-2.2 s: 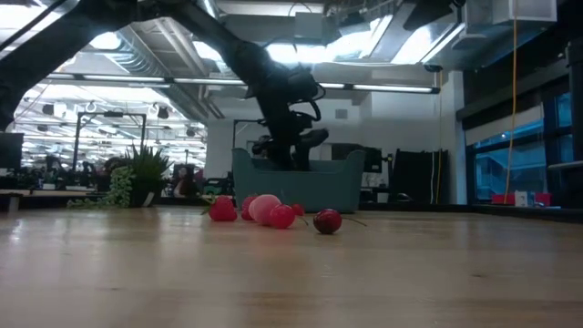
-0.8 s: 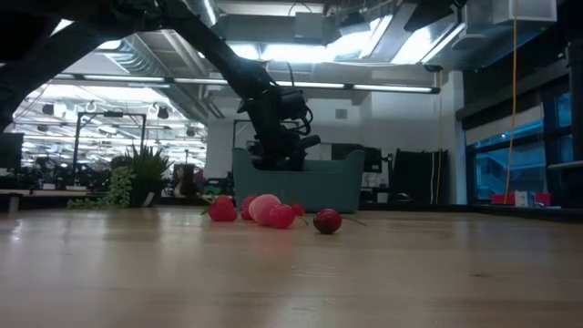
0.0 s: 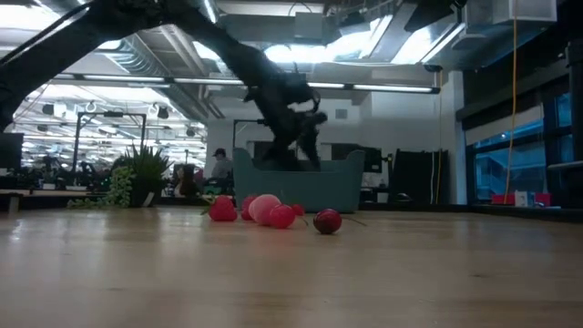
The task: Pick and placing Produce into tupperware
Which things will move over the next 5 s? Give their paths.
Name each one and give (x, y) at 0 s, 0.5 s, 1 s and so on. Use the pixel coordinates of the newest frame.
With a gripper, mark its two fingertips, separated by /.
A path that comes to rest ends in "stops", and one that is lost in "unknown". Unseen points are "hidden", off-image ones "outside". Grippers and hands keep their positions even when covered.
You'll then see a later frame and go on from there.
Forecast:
dark red cherry: (327, 221) (327, 221) (327, 221) (327, 221) (327, 221) (327, 221) (327, 221) (327, 221) (327, 221) (327, 221) (328, 197)
robot's left gripper: (307, 173)/(319, 165) (322, 121)/(328, 114) (248, 99)/(248, 91) (192, 105)/(190, 96) (192, 115)/(189, 102) (198, 118)/(196, 106) (202, 112)/(201, 99) stops
robot's right gripper: (405, 32)/(409, 33) (405, 31)/(410, 33) (404, 30)/(410, 34) (402, 28)/(408, 33) (401, 51)/(403, 60) (390, 114)/(390, 120) (385, 137)/(382, 146) (345, 170)/(337, 174) (327, 211)/(313, 214) (329, 229)/(316, 229) (321, 229)/(318, 229)

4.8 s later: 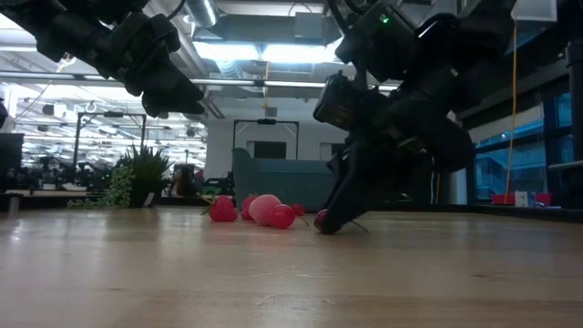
dark red cherry: (328, 221) (327, 161) hidden hidden hidden hidden hidden hidden hidden hidden hidden
robot's left gripper: (203, 111)/(202, 98) (203, 111)/(202, 98) (204, 112)/(204, 101) (214, 94)/(216, 86) (214, 84)/(221, 80) (221, 107)/(226, 102) (222, 116)/(228, 111) stops
robot's right gripper: (325, 230)/(319, 230) (321, 171)/(318, 173) (320, 37)/(320, 40) (312, 39)/(314, 40) (292, 86)/(293, 88) (273, 106)/(275, 108) (272, 126)/(273, 128) (264, 154)/(266, 155) (256, 145)/(258, 147) (255, 143)/(257, 144) (248, 174)/(250, 175)

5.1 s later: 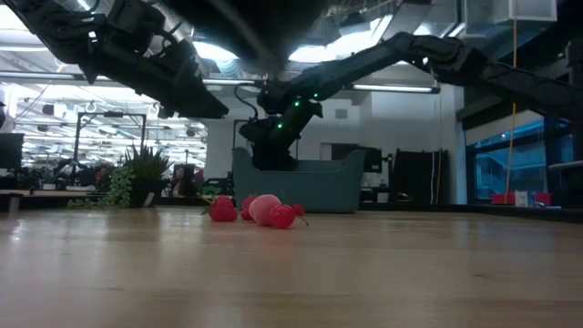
robot's right gripper: (247, 178)/(250, 179) (254, 185)/(257, 186) (251, 184)/(259, 187) (269, 122)/(275, 126) (307, 93)/(309, 97) (327, 74)/(328, 77) (338, 143)/(338, 143) (292, 164)/(298, 164) (284, 200)/(293, 199) (285, 205)/(301, 204) (285, 209)/(303, 207)

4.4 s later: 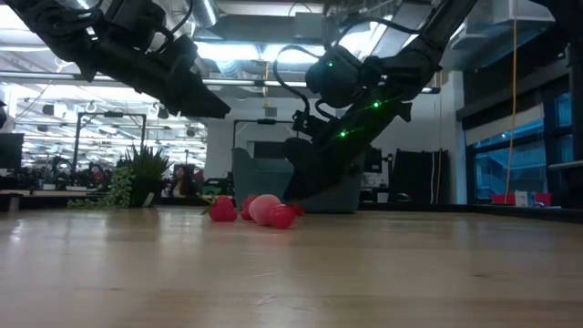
robot's left gripper: (225, 115)/(229, 111) (225, 115)/(229, 111) (225, 115)/(229, 111) (225, 115)/(229, 111) (225, 115)/(229, 111) (225, 115)/(229, 111) (230, 108)/(228, 98) stops
robot's right gripper: (284, 200)/(299, 199) (284, 208)/(302, 205) (278, 213)/(296, 211) (282, 216)/(292, 215) (278, 204)/(286, 204) (273, 107)/(279, 108) (284, 79)/(288, 83) (277, 139)/(282, 141) (267, 174)/(273, 176) (277, 177)/(284, 180) (266, 170)/(274, 174)

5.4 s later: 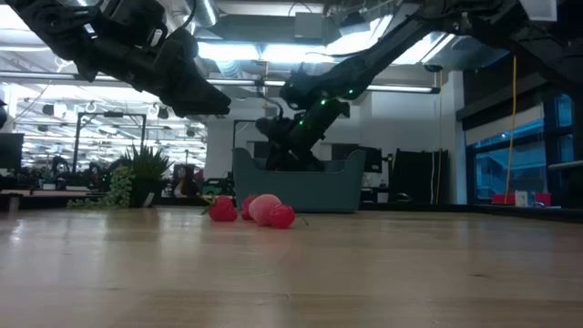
robot's left gripper: (229, 111)/(229, 103) (229, 111)/(229, 103) (229, 111)/(229, 103) (229, 111)/(229, 103) (229, 111)/(229, 103) (229, 110)/(230, 102) (229, 111)/(230, 102) (229, 111)/(230, 102) (229, 111)/(230, 102) (225, 115)/(223, 103) (206, 122)/(197, 107)
robot's right gripper: (263, 174)/(270, 179) (267, 189)/(275, 193) (271, 194)/(283, 198) (268, 168)/(280, 173) (312, 116)/(317, 117) (375, 84)/(376, 87) (408, 123)/(410, 127) (378, 129)/(379, 135) (356, 110)/(361, 123) (327, 123)/(331, 138) (309, 180)/(310, 189)

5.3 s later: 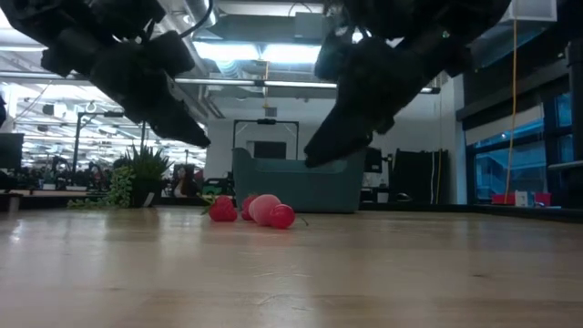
robot's left gripper: (208, 144)/(201, 136) (212, 184)/(207, 183) (214, 195)/(210, 196) (222, 211)/(219, 215) (229, 204)/(227, 207) (229, 204)/(227, 207) (230, 205)/(227, 207) (230, 205)/(228, 206) (234, 197)/(233, 197) (226, 169)/(226, 169) (224, 173)/(222, 171)
robot's right gripper: (308, 156)/(307, 167) (310, 125)/(309, 142) (317, 134)/(316, 150) (319, 136)/(318, 152) (319, 136)/(318, 152) (319, 136)/(318, 152) (319, 136)/(318, 152) (319, 136)/(318, 152) (314, 123)/(314, 141) outside/(320, 29) outside/(333, 23)

